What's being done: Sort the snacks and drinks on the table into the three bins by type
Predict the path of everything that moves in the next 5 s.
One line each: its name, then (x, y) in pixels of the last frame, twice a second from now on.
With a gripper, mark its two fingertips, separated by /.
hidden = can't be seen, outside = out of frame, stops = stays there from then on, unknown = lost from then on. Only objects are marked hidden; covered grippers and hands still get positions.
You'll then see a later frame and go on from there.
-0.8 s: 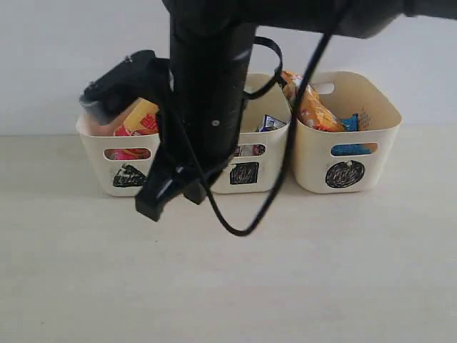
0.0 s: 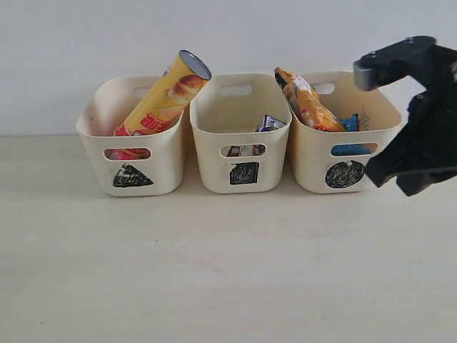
robot's right gripper: (405, 185)/(405, 185) outside outside outside outside outside outside outside outside stops

